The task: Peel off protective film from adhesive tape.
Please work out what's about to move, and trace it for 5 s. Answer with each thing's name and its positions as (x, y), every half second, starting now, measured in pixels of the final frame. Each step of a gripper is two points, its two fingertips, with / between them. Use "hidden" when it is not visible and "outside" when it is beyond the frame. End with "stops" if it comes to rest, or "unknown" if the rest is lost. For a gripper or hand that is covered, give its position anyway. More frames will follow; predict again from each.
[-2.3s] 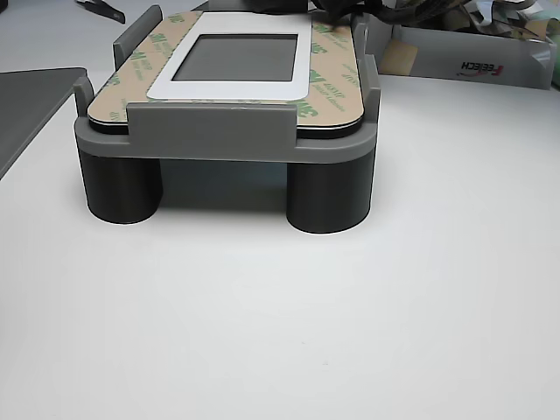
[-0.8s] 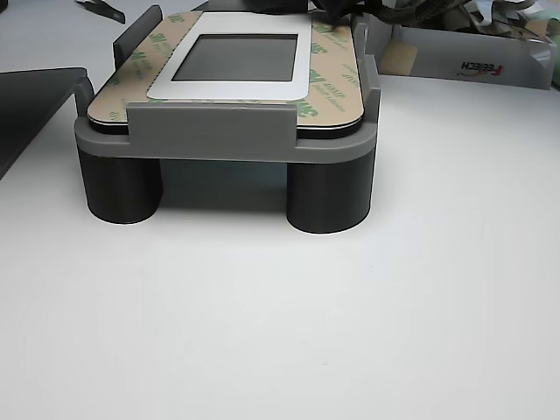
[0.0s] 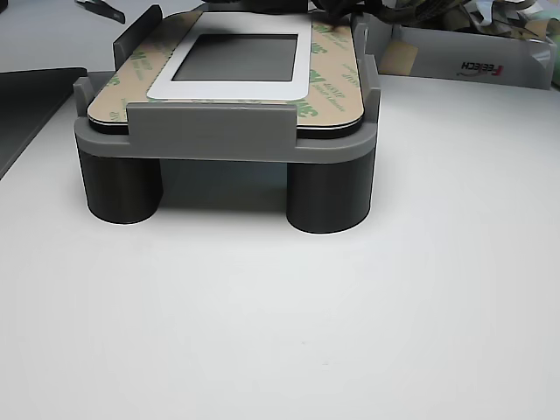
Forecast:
black gripper: outside outside outside (212, 26)/(229, 24) (210, 27)/(227, 24) (208, 21)/(226, 18) (207, 12)/(225, 10) (215, 23)/(233, 21) (210, 24)/(228, 22) (205, 25)/(223, 22) (204, 24)/(222, 22)

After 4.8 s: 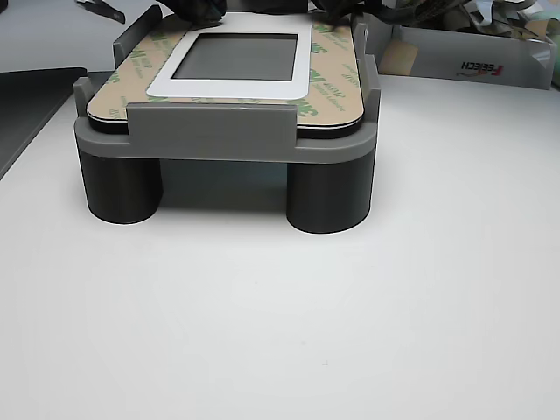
black gripper: (202, 25)/(220, 23) (207, 23)/(225, 20) (212, 20)/(230, 18) (215, 19)/(232, 17) (210, 25)/(226, 23) (204, 24)/(221, 21) (201, 23)/(217, 20) (198, 22)/(215, 20) (194, 23)/(211, 21) stops

